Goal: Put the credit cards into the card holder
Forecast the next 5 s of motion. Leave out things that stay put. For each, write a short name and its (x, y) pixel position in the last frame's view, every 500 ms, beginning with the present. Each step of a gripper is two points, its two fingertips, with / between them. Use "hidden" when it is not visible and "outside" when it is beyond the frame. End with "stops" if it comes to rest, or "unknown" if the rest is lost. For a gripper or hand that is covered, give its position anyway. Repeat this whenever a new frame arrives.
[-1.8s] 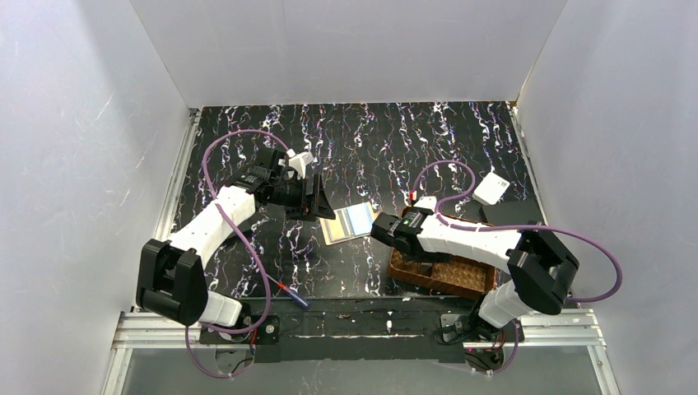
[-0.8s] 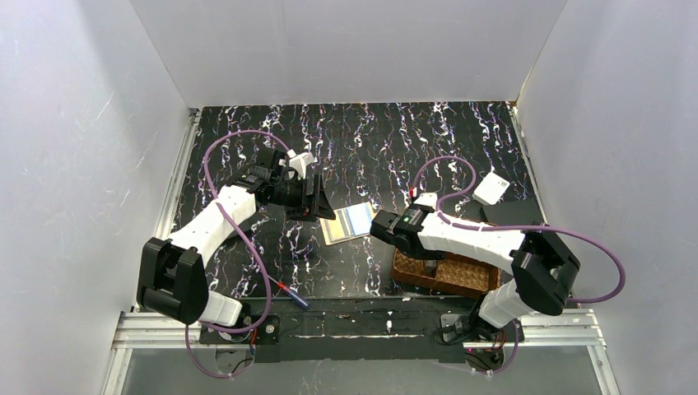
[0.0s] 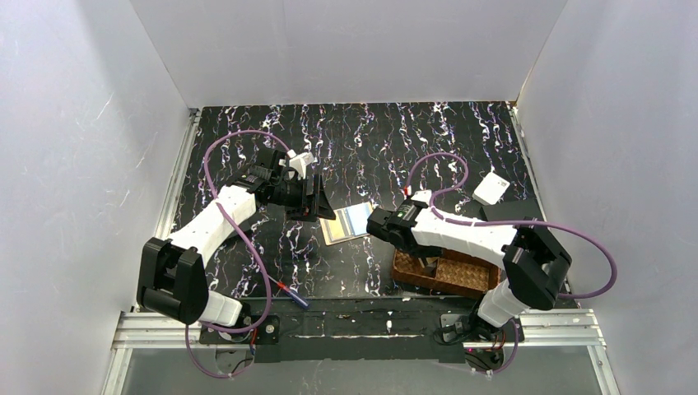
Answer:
orange credit card with black stripe: (424, 260) (423, 259) (421, 258) (421, 258) (415, 256) stops
robot's right gripper: (431, 250)/(443, 250) (430, 251)/(445, 251) (435, 252)/(445, 252) (437, 252)/(445, 252) (424, 247)/(440, 245) (403, 240)/(427, 235) (404, 242)/(424, 224) (412, 235)/(421, 205) (413, 251)/(416, 223) (412, 258)/(413, 231) (414, 262)/(414, 235)

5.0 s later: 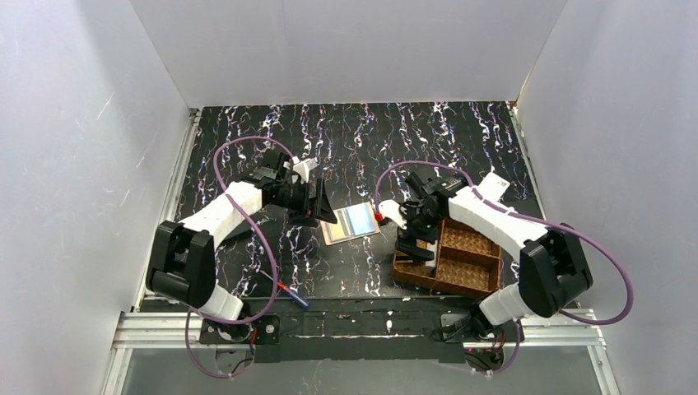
orange credit card with black stripe: (410, 253) (411, 253) (414, 252) (414, 251) hidden hidden hidden hidden (391, 193) (366, 187) (352, 191)
robot's left gripper: (318, 225)/(336, 221) (318, 224)/(336, 220) (318, 224)/(336, 220) (318, 224)/(336, 219) (319, 223)/(337, 218) (319, 222)/(337, 217) (319, 220)/(337, 215) (362, 206)/(375, 196) (396, 205)/(399, 203) (364, 188)/(364, 187) (351, 205)/(350, 205)
robot's right gripper: (414, 262)/(414, 235) (414, 265)/(413, 239) (415, 268)/(413, 242) (413, 265)/(411, 244) (414, 260)/(412, 243) (418, 259)/(416, 242) (424, 245)/(425, 226) (408, 224)/(418, 205) (393, 213)/(404, 196) (372, 212)/(391, 196) (351, 204)/(355, 202)

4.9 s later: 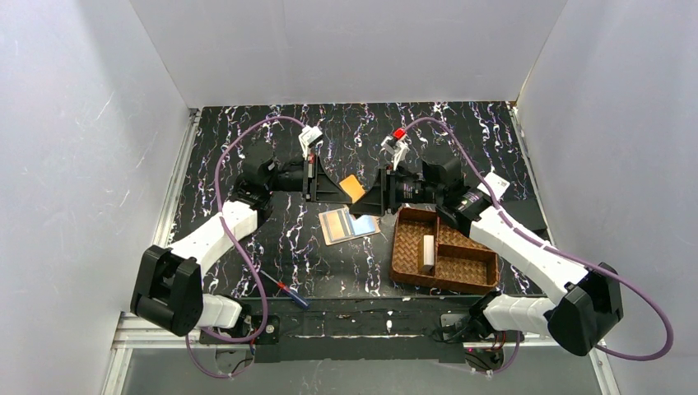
orange credit card with black stripe: (352, 189) (351, 197) (355, 197) (360, 212) (359, 218) stops
robot's left gripper: (353, 200)/(353, 200) (348, 204)/(347, 204) (316, 193)/(322, 186) (337, 221)/(338, 220) (336, 225)/(337, 224) stops
robot's right gripper: (350, 207)/(355, 204) (351, 198)/(351, 198) (358, 198)/(358, 198) (361, 214)/(361, 214) stops

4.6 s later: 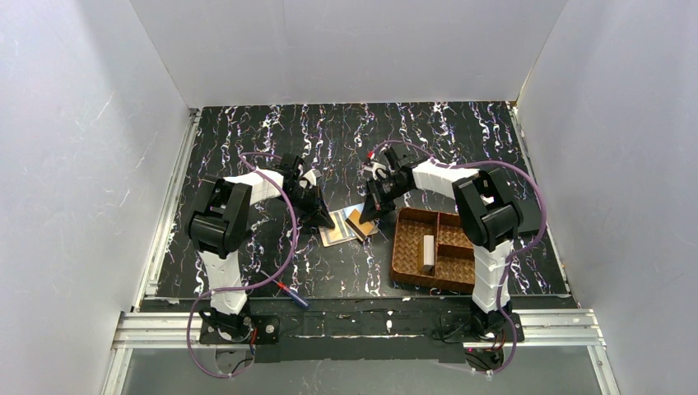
orange credit card with black stripe: (360, 224) (359, 223) (357, 224) (354, 225) (349, 222) stops
robot's left gripper: (333, 227)/(334, 226) (333, 227)/(334, 226) (333, 227)/(334, 226) (333, 227)/(334, 226) (333, 227)/(334, 226) (333, 227)/(334, 226) (327, 225)/(333, 222) (317, 229)/(322, 227) stops
robot's right gripper: (360, 222)/(360, 222) (359, 217)/(359, 217) (359, 220)/(359, 220) (356, 223)/(356, 223) (350, 217)/(350, 217) (349, 218)/(349, 218) (347, 218)/(347, 218) (346, 218)/(346, 218) (346, 217)/(346, 217) (345, 216)/(345, 216) (344, 215)/(351, 216)

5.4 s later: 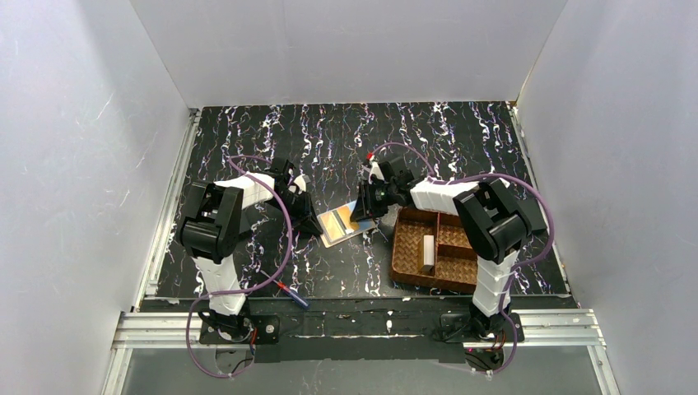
orange credit card with black stripe: (346, 219) (338, 223) (335, 225) stops
robot's left gripper: (321, 233)/(323, 232) (321, 233)/(322, 233) (319, 236)/(323, 234) (303, 224)/(322, 220) (305, 223)/(326, 220) (307, 222)/(328, 220) stops
robot's right gripper: (351, 219)/(355, 219) (338, 222)/(341, 222) (338, 217)/(347, 216) (395, 207)/(428, 199) (408, 239)/(438, 233) (417, 257)/(442, 253) (416, 258)/(441, 255) (419, 257)/(443, 253) (425, 254)/(443, 251) (430, 251)/(439, 250) (426, 247)/(435, 245)

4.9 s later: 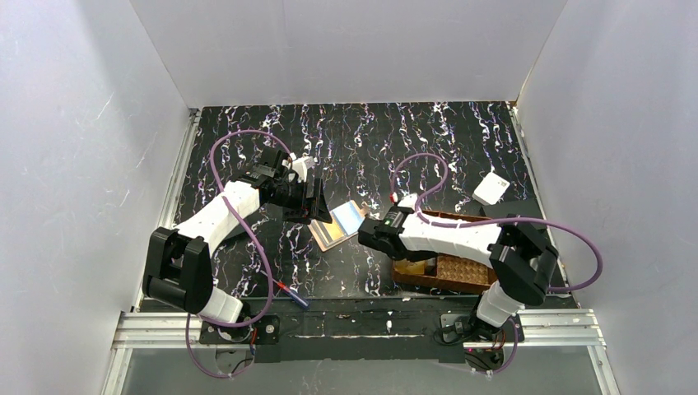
robot's right gripper: (431, 251)/(439, 249) (413, 239)/(424, 236) (418, 246)/(430, 243) (420, 251)/(436, 245) (428, 249)/(435, 247) (427, 247)/(431, 245) (424, 251)/(436, 246) (428, 248)/(433, 246) stops

